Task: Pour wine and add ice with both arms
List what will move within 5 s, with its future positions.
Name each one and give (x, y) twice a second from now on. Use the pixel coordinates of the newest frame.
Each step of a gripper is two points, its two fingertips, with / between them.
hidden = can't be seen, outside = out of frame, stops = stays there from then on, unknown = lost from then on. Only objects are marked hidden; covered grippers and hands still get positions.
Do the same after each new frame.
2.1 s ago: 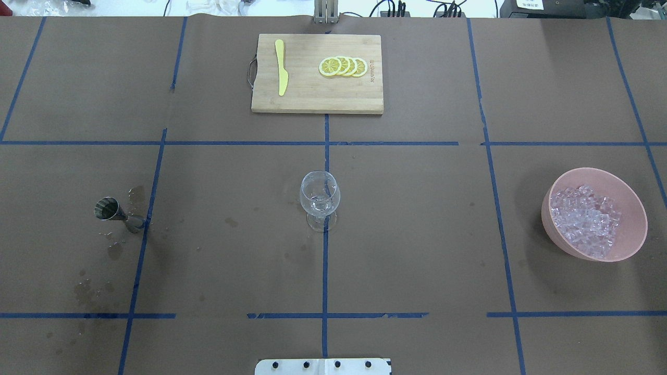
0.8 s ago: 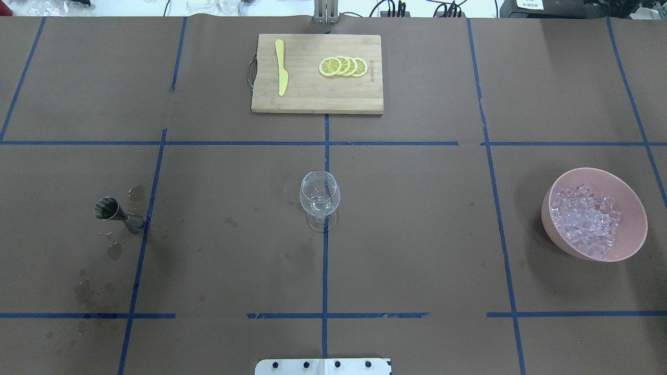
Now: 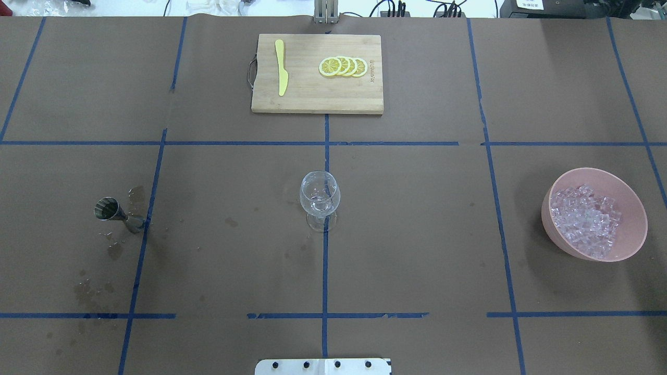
robot's left gripper: outside outside/(19, 112) (52, 145)/(92, 158) (77, 192)/(117, 200) (95, 206)/(135, 213) (100, 209)/(136, 216) (110, 211)/(132, 215) (113, 214)/(135, 218) (117, 214)/(134, 217) (121, 213)/(130, 214) (122, 208)/(130, 211)

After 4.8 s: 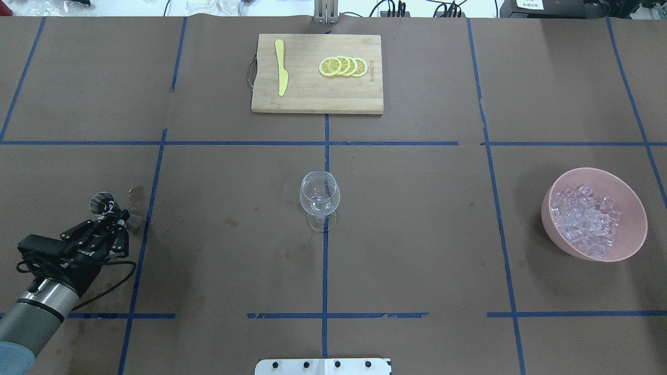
steel jigger: (116, 211) (137, 202) (177, 188) (230, 172) (258, 163) (275, 157) (284, 160) (286, 162) (284, 161) (283, 159) (281, 155)
robot's left gripper: (119, 210)/(127, 212) (136, 203)/(145, 208) (180, 183)/(189, 187) (237, 166)/(246, 171) (264, 159)/(273, 165) (273, 148)/(281, 155) (277, 149)/(283, 157) (284, 157)/(289, 165) (282, 152)/(284, 160) (281, 150)/(282, 158) (280, 145)/(279, 152)

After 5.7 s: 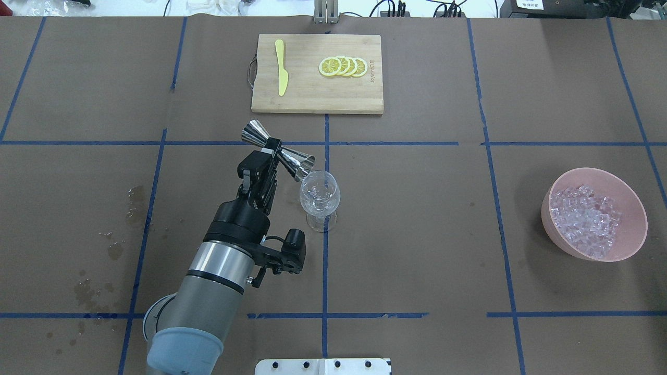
steel jigger: (278, 150) (247, 150) (200, 162) (143, 180) (79, 199) (81, 203) (91, 211) (99, 216) (109, 218) (115, 218) (117, 219)
robot's left gripper: (276, 139)/(277, 146) (244, 138)/(248, 146) (184, 155)/(191, 162) (103, 175)/(113, 183) (77, 190)/(87, 197) (87, 199)/(96, 205) (95, 210)/(103, 214) (104, 215)/(112, 219) (114, 216)/(122, 220) (120, 216)/(128, 220) (122, 217)/(129, 221)

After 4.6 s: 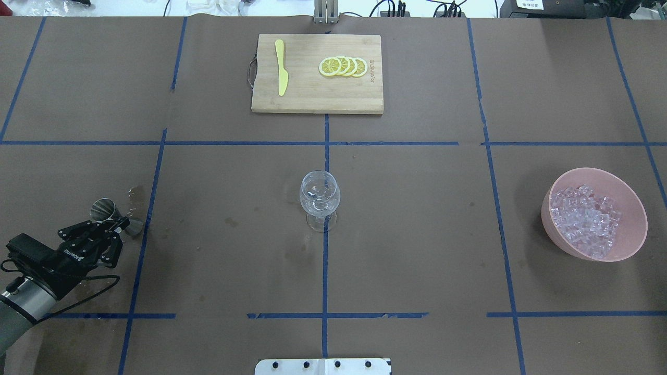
robot's left gripper: (121, 216)/(128, 220) (122, 217)/(129, 221) (120, 217)/(130, 222) (108, 212)/(136, 227) (91, 198)/(126, 213) (77, 179)/(115, 192) (51, 128)/(91, 148) outside/(8, 88) outside outside outside

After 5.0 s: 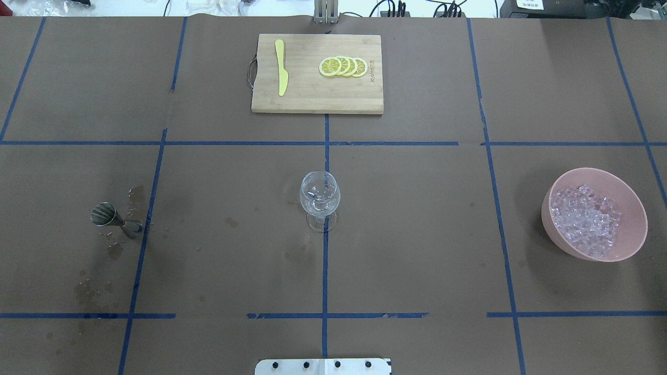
clear ice cube: (586, 220) (586, 220) (586, 220) (586, 220) (586, 220) (586, 220) (585, 218) (570, 202) (518, 182) (429, 181) (340, 179)
robot's right gripper: outside outside (602, 183)/(641, 184) (576, 204)/(611, 205) (577, 214)/(609, 213) (576, 219)/(601, 218) (581, 219)/(591, 218) (576, 207)/(585, 205) (521, 178)/(530, 177) (428, 171)/(439, 170) (333, 189)/(345, 189)

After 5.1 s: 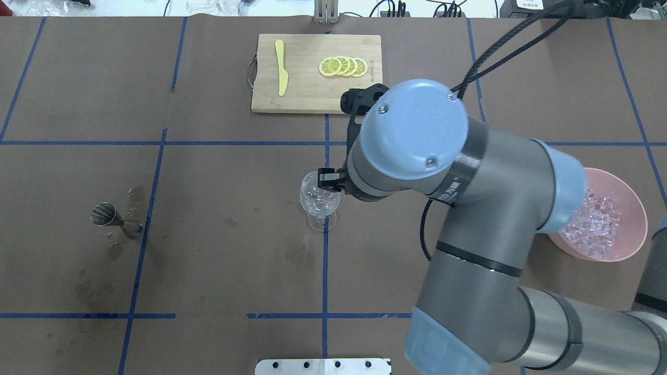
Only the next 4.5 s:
clear ice cube: (322, 179) hidden hidden hidden (320, 196) stops
robot's right gripper: (322, 191)/(334, 191) (308, 194)/(320, 194) (309, 187)/(321, 188) (299, 188)/(328, 189) (298, 182)/(350, 181) (403, 143)/(452, 134) (561, 137)/(604, 120) outside outside outside

